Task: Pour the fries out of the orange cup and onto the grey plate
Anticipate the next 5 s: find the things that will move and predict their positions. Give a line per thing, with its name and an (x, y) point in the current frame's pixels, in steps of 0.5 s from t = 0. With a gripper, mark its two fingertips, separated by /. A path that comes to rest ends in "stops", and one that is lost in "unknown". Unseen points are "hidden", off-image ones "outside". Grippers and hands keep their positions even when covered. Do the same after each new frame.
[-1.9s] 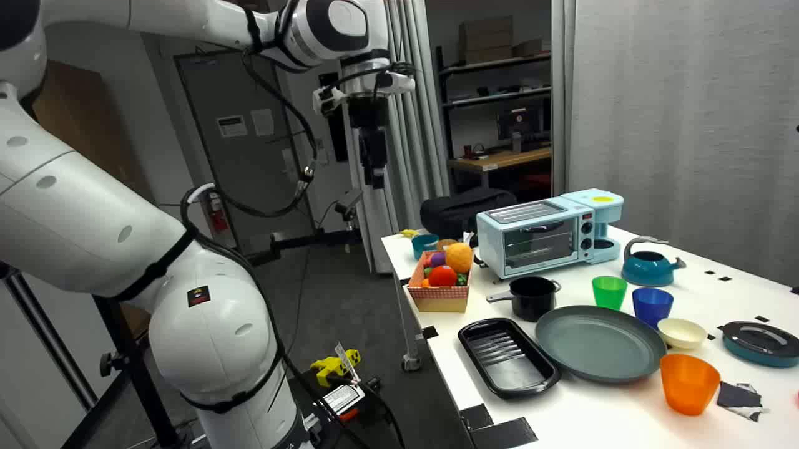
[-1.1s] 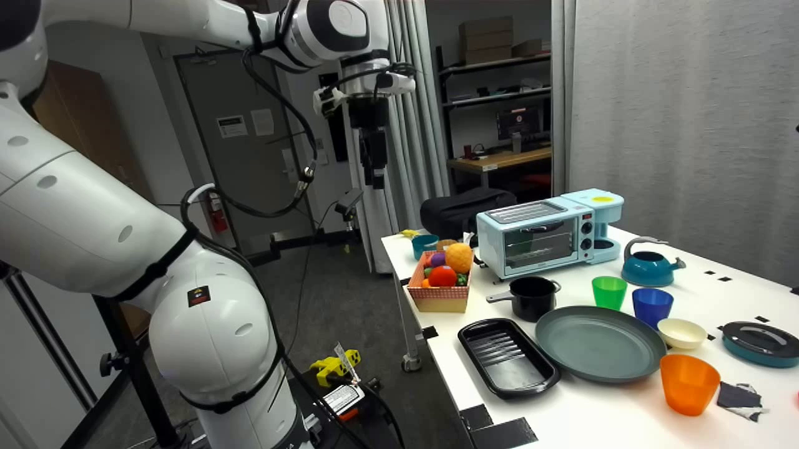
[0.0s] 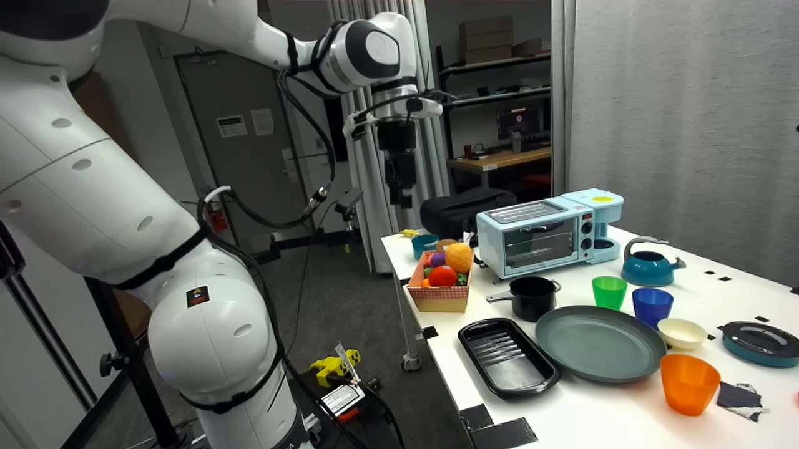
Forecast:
gripper: (405, 207)/(395, 204) (457, 231)/(444, 226) (507, 245)/(493, 239) (544, 249)/(530, 243) (544, 248)/(531, 243) (553, 259)/(541, 252) (602, 284)/(585, 276) (639, 300)/(604, 290) (647, 302)/(608, 291) (639, 302)/(602, 290) (654, 313)/(619, 296)

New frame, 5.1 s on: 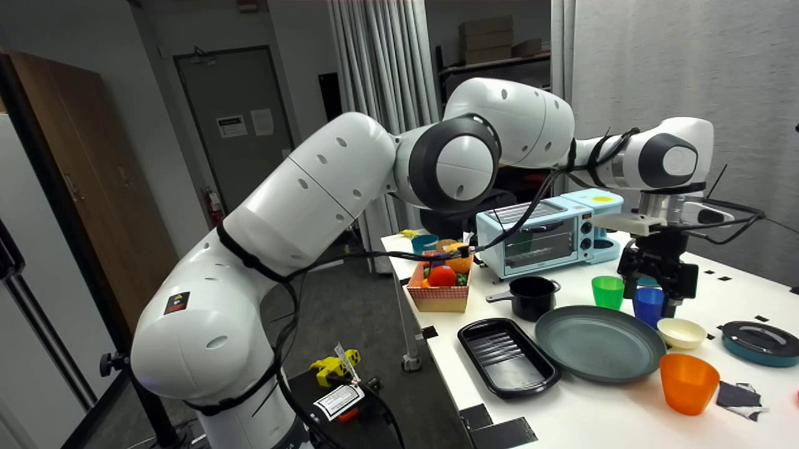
orange cup: (689, 384) (689, 384) (689, 384) (689, 384) (688, 381) (680, 361) (672, 341) (661, 318) (636, 284) (604, 269) (582, 264)
gripper: (664, 316)/(629, 299) (691, 339)/(653, 320) (701, 353)/(661, 333) (698, 360)/(658, 339) (687, 368)/(650, 347) (665, 368)/(650, 358) (656, 356)/(654, 355) (646, 301)/(645, 301) (626, 263)/(624, 262) (588, 261)/(587, 260) (570, 254)/(569, 252)

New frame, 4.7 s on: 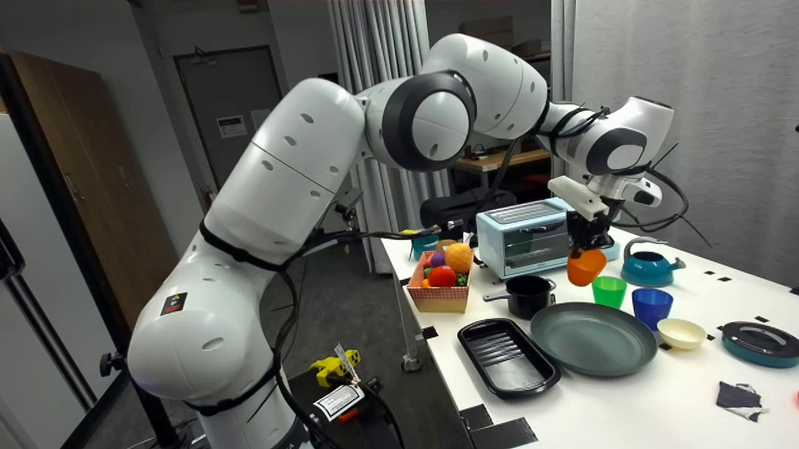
orange cup: (586, 267) (578, 261) (571, 255) (585, 247) (599, 237) (609, 229) (616, 223) (616, 220) (611, 215) (607, 207) (624, 213)
yellow fry: hidden hidden hidden hidden hidden hidden (619, 321) (628, 358) stops
yellow fry: hidden hidden hidden hidden hidden hidden hidden (604, 343) (595, 354) (599, 365) (599, 367)
yellow fry: hidden hidden hidden hidden hidden hidden hidden (615, 329) (588, 321) stops
gripper: (574, 257)/(573, 256) (568, 254)/(567, 253) (562, 246)/(562, 244) (572, 231)/(571, 229) (594, 222)/(594, 220) (603, 209)/(603, 207) (609, 192)/(609, 190) (610, 187)/(610, 185) (604, 185)/(604, 183) (604, 191)/(604, 189) (610, 195)/(610, 194)

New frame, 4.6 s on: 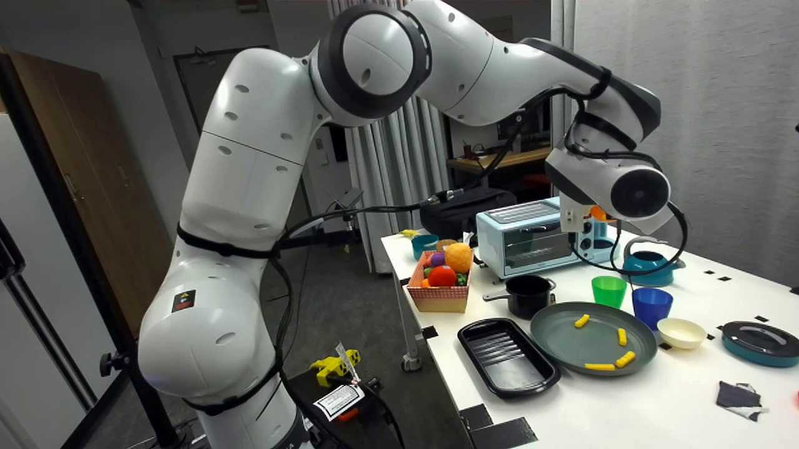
orange cup: (607, 206) (629, 215) (651, 224) (669, 241) (679, 273) (689, 305) (692, 334) (684, 353) (677, 362) stops
gripper: (606, 191)/(606, 189) (611, 202)/(611, 201) (643, 223)/(643, 221) (669, 228)/(669, 227) (678, 265)/(677, 264) (693, 293)/(692, 292) (684, 322)/(683, 321) (674, 343)/(674, 342) (667, 347)/(666, 346) (674, 336)/(666, 323) (677, 294)/(665, 274)

